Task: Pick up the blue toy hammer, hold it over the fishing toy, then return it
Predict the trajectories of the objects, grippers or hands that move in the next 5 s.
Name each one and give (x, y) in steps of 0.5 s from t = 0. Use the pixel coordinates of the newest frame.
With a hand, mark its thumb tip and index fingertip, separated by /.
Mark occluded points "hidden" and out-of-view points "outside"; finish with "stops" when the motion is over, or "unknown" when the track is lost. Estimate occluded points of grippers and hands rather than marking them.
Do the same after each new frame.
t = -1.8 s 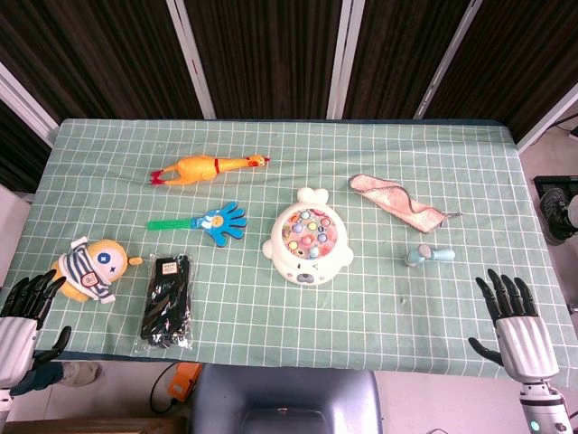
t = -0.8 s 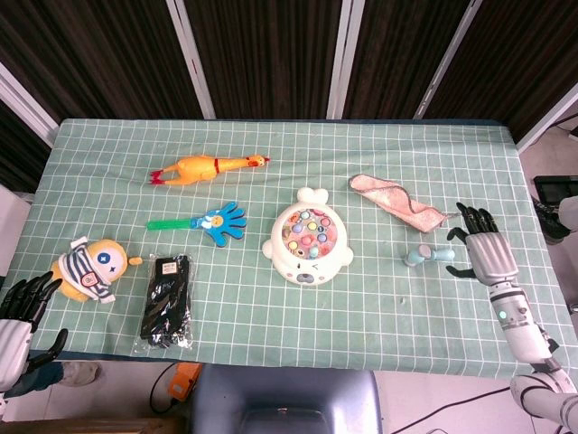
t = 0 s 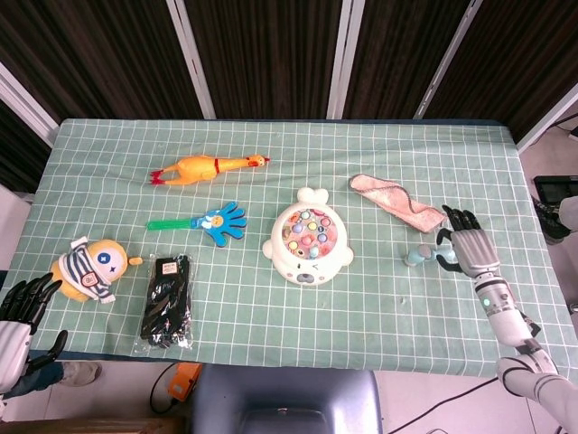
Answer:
light blue toy hammer: (428, 255) (427, 252) (427, 251) (427, 253) (427, 255) (427, 255) (427, 256) (426, 257) (422, 253) (396, 236) (349, 229)
left robot hand: (65, 331)/(61, 281) (66, 330)/(62, 281) (65, 330)/(61, 281) (64, 331)/(60, 281) (63, 332)/(59, 281) (62, 332)/(58, 282) (61, 332)/(56, 282) (61, 332)/(56, 282) (61, 331)/(57, 282) (59, 331)/(55, 281) (54, 330)/(48, 280)
right robot hand: (437, 257)/(438, 244) (428, 259)/(429, 244) (425, 258)/(427, 241) (424, 259)/(425, 242) (423, 259)/(424, 243) (422, 260)/(423, 244) (422, 261)/(421, 246) (421, 262)/(420, 247) (416, 258)/(415, 243) (387, 241)/(383, 225) (336, 235)/(330, 218)

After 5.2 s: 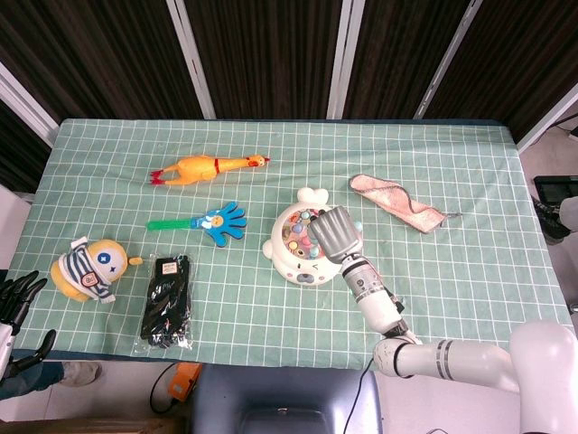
light blue toy hammer: (332, 230) (331, 239) (331, 241) (330, 238) (326, 233) (326, 224) (321, 219) (315, 223) (352, 238) (412, 253) (415, 263)
right robot hand: (316, 237)/(312, 221) (314, 244)/(312, 228) (314, 247)/(312, 231) (314, 244)/(311, 228) (310, 238)/(307, 222) (312, 229)/(309, 211) (308, 223)/(305, 206) (303, 225)/(300, 208) (343, 241)/(339, 223) (402, 259)/(402, 241) (406, 269)/(406, 253)

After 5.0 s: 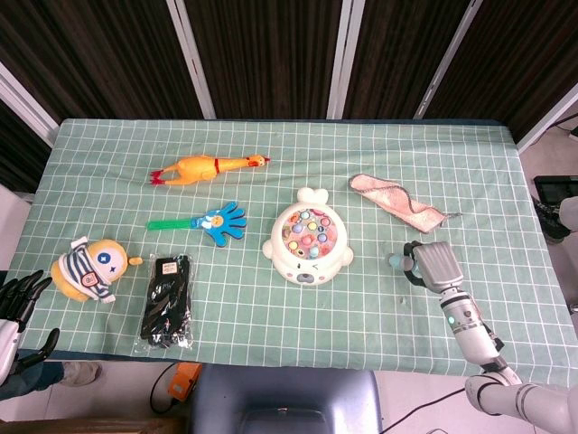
right robot hand: (406, 269)/(406, 253) (405, 269)/(406, 252) (405, 269)/(407, 252) (407, 269)/(411, 252) (411, 266)/(419, 254) (410, 264)/(420, 254) (401, 267)/(413, 258) (400, 269)/(413, 261) (408, 268)/(421, 262) (411, 263)/(425, 259) (412, 261)/(427, 258)

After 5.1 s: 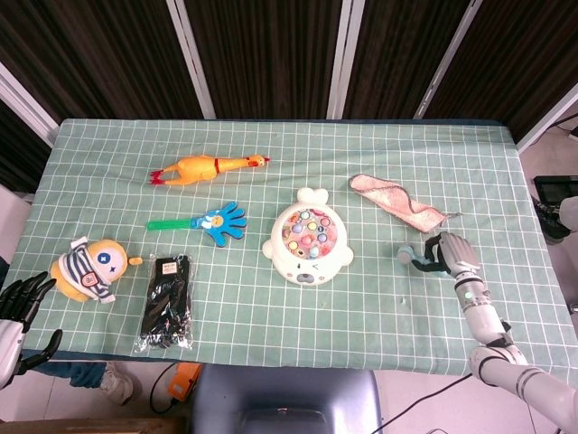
light blue toy hammer: (421, 260) (428, 258) (433, 254) stops
right robot hand: (412, 260)/(427, 258) (421, 257)/(434, 256) (431, 255)/(444, 254) (430, 255)/(444, 254) (430, 255)/(443, 252) (431, 254)/(443, 251) (432, 254)/(442, 250) (433, 254)/(443, 250) (429, 255)/(444, 249) (432, 252)/(447, 248) (448, 259)/(463, 238)

